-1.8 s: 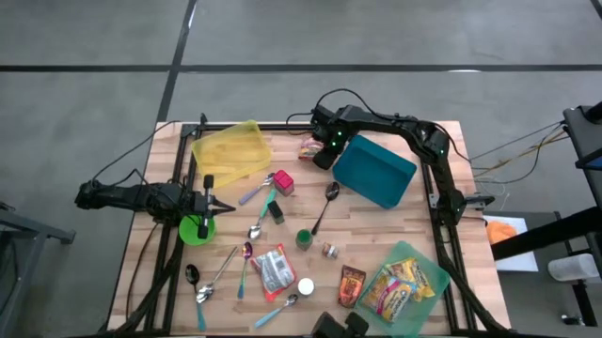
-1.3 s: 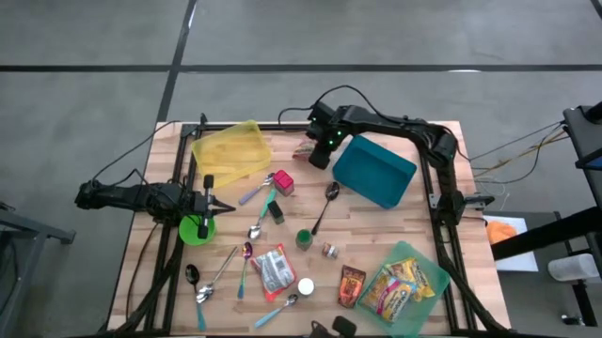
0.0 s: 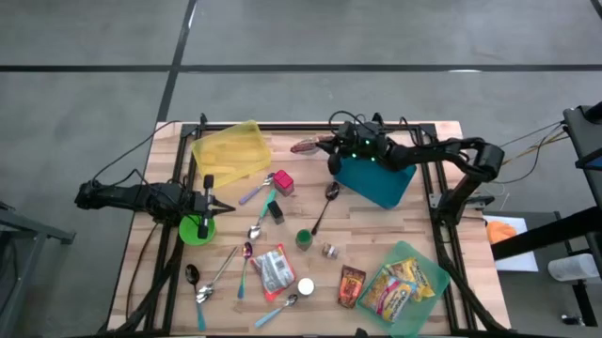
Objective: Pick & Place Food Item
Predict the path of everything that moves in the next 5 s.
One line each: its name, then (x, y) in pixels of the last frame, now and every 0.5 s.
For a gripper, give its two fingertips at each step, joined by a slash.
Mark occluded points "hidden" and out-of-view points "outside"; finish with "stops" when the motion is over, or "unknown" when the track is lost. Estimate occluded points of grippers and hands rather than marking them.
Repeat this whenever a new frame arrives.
red ramen packet: (310, 146) (316, 147) (330, 162) (348, 183) (371, 214) (396, 251) (407, 265) (411, 266) (411, 266) (414, 267) (417, 269)
robot's right gripper: (315, 142)/(315, 142) (319, 144)/(319, 144) (339, 153)/(339, 153) (353, 179)/(353, 179) (376, 217)/(376, 217) (403, 256)/(403, 256) (422, 273)/(422, 273) (428, 273)/(428, 273) (428, 271)/(428, 271) (425, 273)/(434, 264) (413, 254)/(420, 242)

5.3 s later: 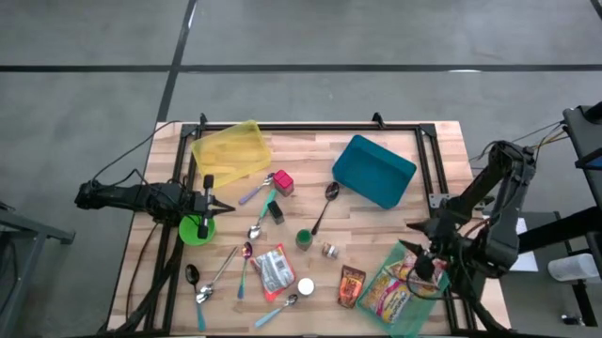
robot's right gripper: (399, 240)/(405, 226) (382, 224)/(386, 209) (366, 211)/(369, 197) (358, 213)/(360, 198) (358, 213)/(359, 198) (337, 236)/(340, 225) (323, 247)/(328, 237) (299, 266)/(307, 255) (284, 274)/(293, 264) stops

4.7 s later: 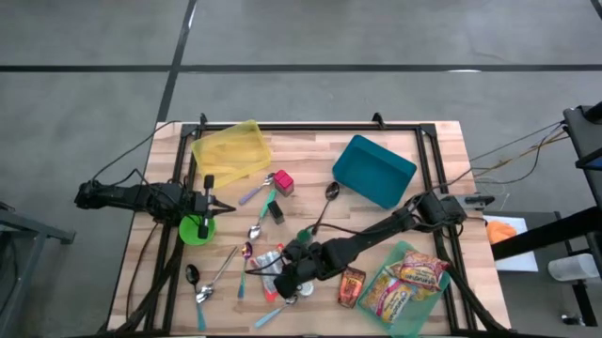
red and silver snack pouch: (274, 271) (274, 271) (273, 271) (273, 271) (271, 269) (269, 264) (274, 260) (288, 259) (316, 268) (356, 287) (395, 307)
robot's right gripper: (282, 276)/(292, 267) (283, 278)/(293, 269) (283, 278)/(292, 270) (287, 275)/(288, 274) (285, 273)/(285, 273) (278, 268)/(278, 268) (276, 263)/(277, 263) (286, 260)/(286, 260) (316, 274)/(316, 274) (359, 293)/(359, 293) (402, 319)/(402, 319)

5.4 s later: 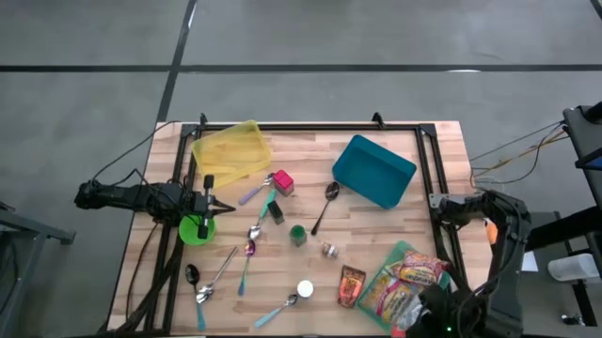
robot's right gripper: (421, 322)/(421, 322) (426, 330)/(426, 330) (408, 322)/(409, 322) (407, 322)/(409, 321) (402, 325)/(417, 315) (384, 307)/(397, 292) (360, 276)/(369, 255) (317, 261)/(321, 238) (298, 260)/(294, 238) (321, 214)/(323, 193) (334, 193)/(338, 173)

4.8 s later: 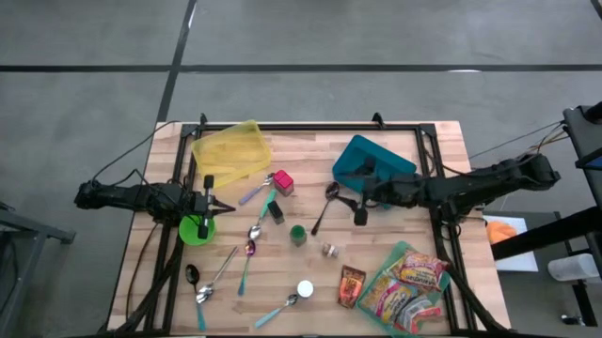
robot's right gripper: (332, 194)/(336, 175) (334, 196)/(338, 178) (338, 202)/(343, 185) (335, 234)/(338, 216) (335, 255)/(339, 238) (337, 263)/(342, 246) (335, 263)/(340, 247) (331, 261)/(336, 245) stops

